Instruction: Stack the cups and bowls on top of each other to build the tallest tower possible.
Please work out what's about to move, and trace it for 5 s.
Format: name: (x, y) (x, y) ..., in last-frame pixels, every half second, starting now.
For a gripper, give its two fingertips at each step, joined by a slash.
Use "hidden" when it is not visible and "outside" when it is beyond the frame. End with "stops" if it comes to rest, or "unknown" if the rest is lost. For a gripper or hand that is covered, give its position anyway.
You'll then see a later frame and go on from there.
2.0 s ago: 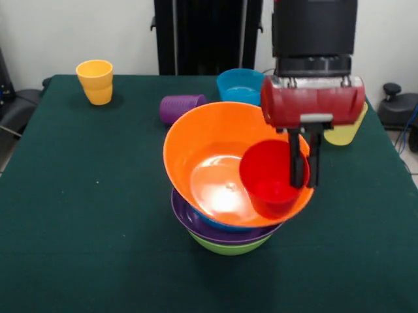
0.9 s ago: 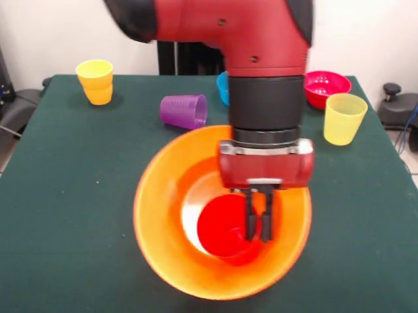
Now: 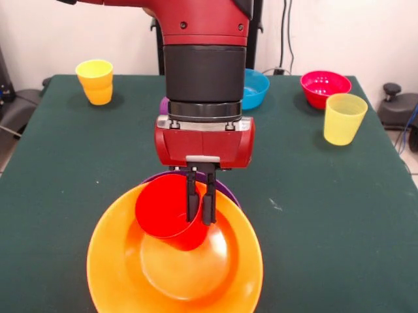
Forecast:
red cup: (172, 212) (172, 203) (175, 197) (188, 173) (192, 146) (193, 126) (197, 124) (197, 125) (199, 114) (197, 104) (181, 108)
large orange bowl: (174, 260) (168, 254) (172, 252) (209, 229) (218, 186) (201, 153) (188, 150) (184, 154) (178, 160) (170, 163) (170, 163)
large blue bowl: hidden hidden hidden hidden hidden (195, 184) (186, 183) (183, 187) (178, 190) (174, 192) (174, 192)
purple plate: (184, 222) (184, 219) (186, 216) hidden hidden (191, 188) (186, 194) (183, 200) stops
green bowl: hidden hidden hidden hidden hidden (186, 210) (184, 214) (182, 217) stops
gripper: (203, 222)/(203, 222) (204, 213)/(204, 213) (207, 207)/(207, 207) (220, 187)/(220, 187) (224, 153)/(224, 153) (219, 132)/(219, 132) (222, 130)/(222, 130) (225, 130)/(225, 130) (226, 122)/(226, 122) (226, 111)/(226, 111) (212, 113)/(212, 113)

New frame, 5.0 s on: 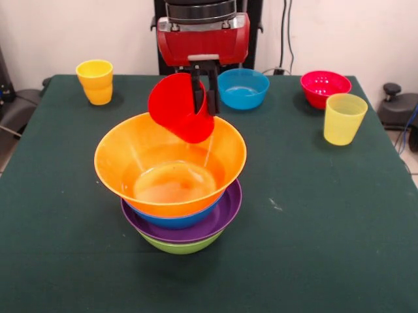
red cup: (181, 108) (156, 111) (154, 134) (155, 147) (158, 127) (152, 103) (147, 97) (146, 97) (158, 160) (168, 179) (173, 181)
gripper: (212, 114)/(212, 114) (189, 118)/(189, 118) (184, 146)/(184, 146) (188, 156)/(188, 156) (191, 137)/(191, 137) (188, 107)/(188, 107) (180, 104)/(180, 104) (180, 104)/(180, 104) (181, 104)/(180, 104) (198, 100)/(162, 102) (201, 101)/(164, 102)

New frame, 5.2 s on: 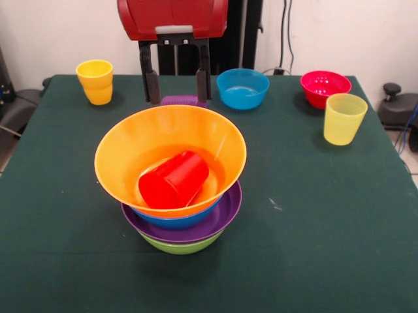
gripper: (201, 101)/(164, 102) (203, 104)/(167, 105) (218, 115)/(182, 118) (235, 33)/(200, 35) outside outside (204, 20)/(177, 20) (211, 47)/(187, 47) (214, 64)/(192, 64) (220, 72)/(200, 72) (217, 68)/(196, 66)

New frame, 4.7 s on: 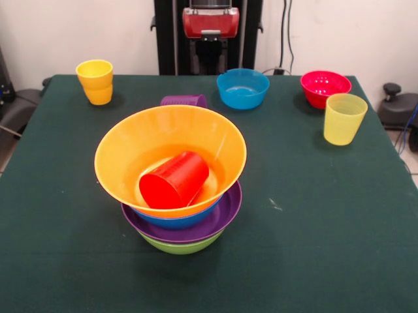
gripper: (222, 72)/(201, 72) (215, 63)/(193, 62) (218, 57)/(194, 55) (240, 62)/(217, 61) (250, 83)/(228, 83) (242, 96)/(223, 97) (233, 96)/(214, 97) (226, 95)/(208, 96) (224, 94)/(206, 95) (216, 89)/(197, 89) (211, 84)/(191, 85)

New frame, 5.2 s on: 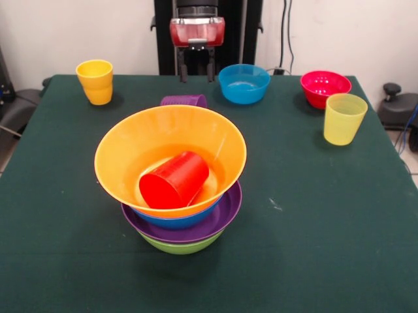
gripper: (210, 80)/(190, 80) (202, 63)/(182, 63) (201, 52)/(179, 53) (197, 38)/(175, 39) (206, 31)/(181, 33) (211, 26)/(186, 28) (199, 16)/(174, 17) outside outside outside outside

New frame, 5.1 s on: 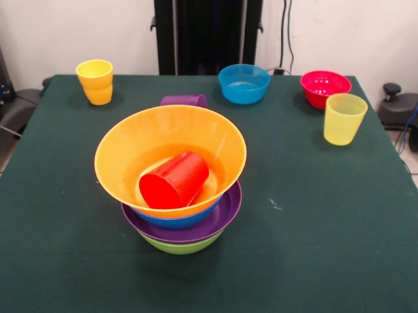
gripper: outside outside outside outside (233, 39)/(206, 42) (242, 74)/(218, 77) (222, 93)/(199, 95) (207, 96)/(186, 98) (199, 85)/(178, 85) (202, 95)/(182, 96) (200, 107)/(180, 108)

